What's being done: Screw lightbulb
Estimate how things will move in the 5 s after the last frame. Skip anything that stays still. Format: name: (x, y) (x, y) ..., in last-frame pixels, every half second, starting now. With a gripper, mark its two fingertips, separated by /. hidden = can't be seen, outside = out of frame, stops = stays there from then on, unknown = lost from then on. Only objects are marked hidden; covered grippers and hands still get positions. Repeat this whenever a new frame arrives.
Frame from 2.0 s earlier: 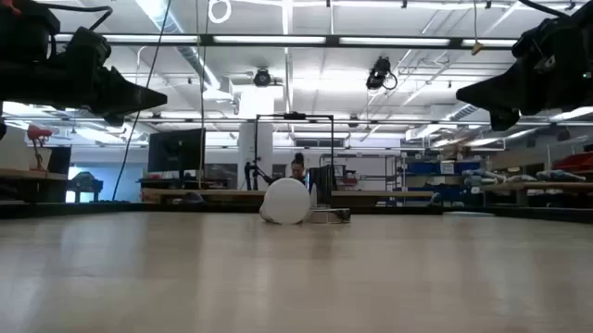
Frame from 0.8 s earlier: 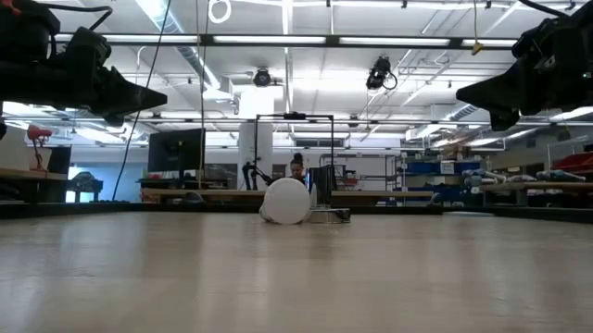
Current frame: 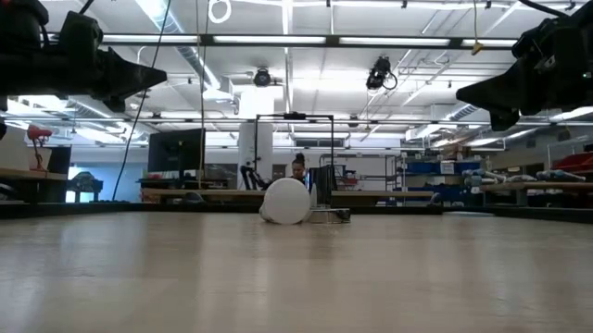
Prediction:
white lightbulb: (284, 202) (284, 202) (284, 202) (284, 202) (284, 202) (284, 202) (284, 202) (284, 202) (284, 202) (280, 196) (273, 183)
robot's left gripper: (167, 77)/(166, 77) (166, 76)/(166, 76) (166, 76)/(166, 76) (166, 76)/(166, 76) (166, 76)/(166, 76) (166, 76)/(166, 76) (167, 78)/(167, 78) (168, 87)/(168, 87) (168, 91)/(168, 91) (172, 110)/(172, 110) (174, 120)/(174, 120)
robot's right gripper: (457, 93)/(456, 95) (453, 87)/(452, 89) (465, 31)/(464, 33) (461, 32)/(460, 34) (412, 21)/(411, 25) (332, 21)/(335, 36) (280, 55)/(297, 79) (270, 150)/(304, 161) (268, 197)/(305, 199) (267, 200)/(301, 203) (260, 185)/(288, 191)

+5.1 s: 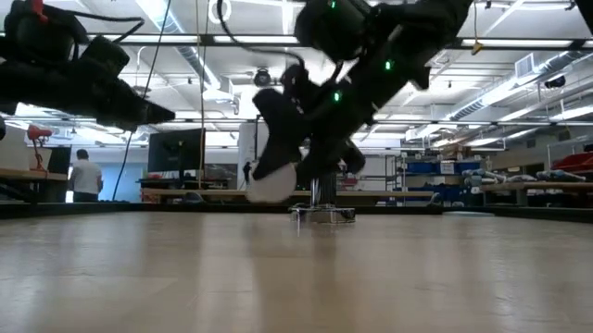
white lightbulb: (272, 181) (257, 92) (258, 64) (257, 61) (256, 58) (257, 59) (258, 59) hidden hidden hidden hidden
robot's left gripper: (175, 114)/(175, 114) (187, 85)/(181, 80) (220, 64)/(208, 54) (234, 81)/(218, 72) (231, 100)/(215, 94) (234, 86)/(218, 78) (238, 97)/(222, 90) (239, 91)/(229, 87) (267, 51)/(261, 46) (287, 22)/(284, 16) (290, 4)/outside
robot's right gripper: (257, 173)/(284, 182) (252, 58)/(267, 88) (261, 47)/(270, 81) (261, 43)/(269, 78) (256, 34)/(264, 71) (260, 36)/(267, 74) (262, 38)/(268, 76) (263, 36)/(270, 74) outside/(289, 19) outside outside

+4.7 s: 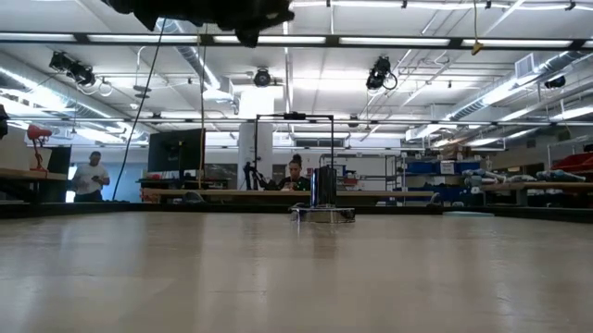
white lightbulb: hidden hidden (299, 2) (304, 3) (307, 4) (307, 5) (318, 25) (315, 94) (335, 124) (328, 138) (325, 145)
robot's left gripper: (290, 12)/(287, 5) (289, 2)/outside (302, 26)/(301, 19) (309, 30)/(308, 24) (309, 36)/(307, 30) (307, 58)/(306, 50) (295, 95)/(295, 91) (282, 119)/(282, 119) (279, 124)/(279, 124) (279, 124)/(279, 124) (271, 129)/(271, 129)
robot's right gripper: outside outside (313, 6)/(324, 27) outside/(307, 12) outside/(299, 9) outside/(299, 8) (294, 15)/(305, 34) (290, 93)/(302, 104) (310, 117)/(321, 128) (302, 141)/(314, 149) (302, 144)/(315, 152)

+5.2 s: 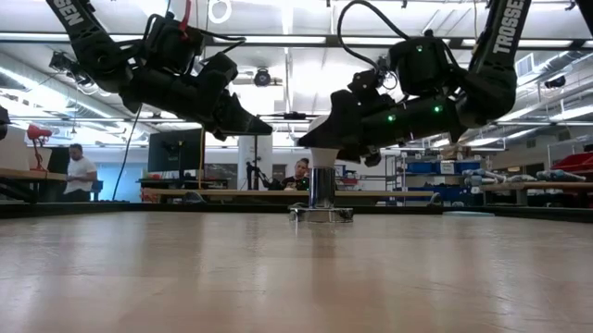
robot's left gripper: (271, 129)/(271, 129) (271, 129)/(271, 129) (271, 130)/(271, 130) (270, 133)/(270, 133) (270, 133)/(270, 133) (272, 129)/(272, 129) (271, 131)/(271, 131) (270, 133)/(270, 133) (270, 133)/(270, 133) (289, 157)/(289, 156) (298, 183)/(298, 183)
robot's right gripper: (300, 143)/(313, 152) (292, 147)/(305, 153) (292, 147)/(310, 155) (290, 130)/(309, 140) (305, 85)/(322, 96) (316, 80)/(325, 91) (312, 107)/(319, 115) (320, 121)/(325, 129) (311, 116)/(319, 126) (304, 92)/(311, 105) (313, 94)/(318, 106)

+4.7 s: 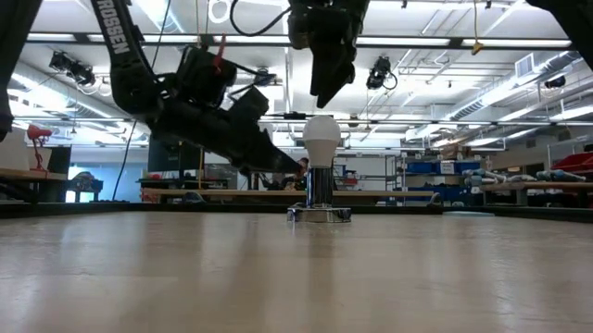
robot's left gripper: (301, 168)/(301, 168) (301, 182)/(301, 182) (302, 185)/(302, 185) (300, 188)/(300, 188) (304, 199)/(304, 199) (305, 205)/(305, 205) stops
robot's right gripper: (313, 93)/(318, 106) (318, 103)/(321, 114) (317, 107)/(320, 118) (317, 107)/(320, 118) (317, 107)/(321, 118) (320, 108)/(323, 119) (317, 109)/(322, 120) (320, 129)/(323, 139) (313, 130)/(333, 142) (329, 129)/(329, 138) (319, 129)/(322, 140)

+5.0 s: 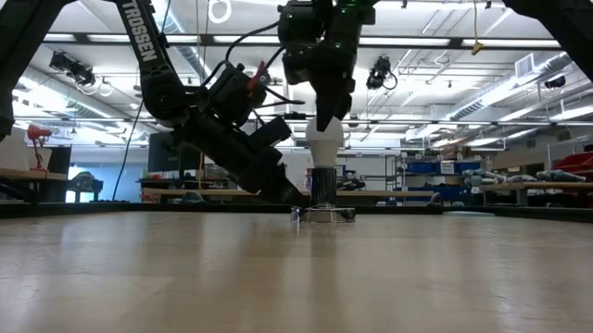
robot's right gripper: (319, 129)/(322, 140) (313, 128)/(319, 137) (326, 113)/(316, 123) (322, 124)/(318, 130) (314, 124)/(330, 131) (318, 104)/(314, 112) (326, 124)/(317, 129) (317, 124)/(333, 132) (328, 115)/(329, 123) (332, 126)/(317, 129) (320, 128)/(329, 132)

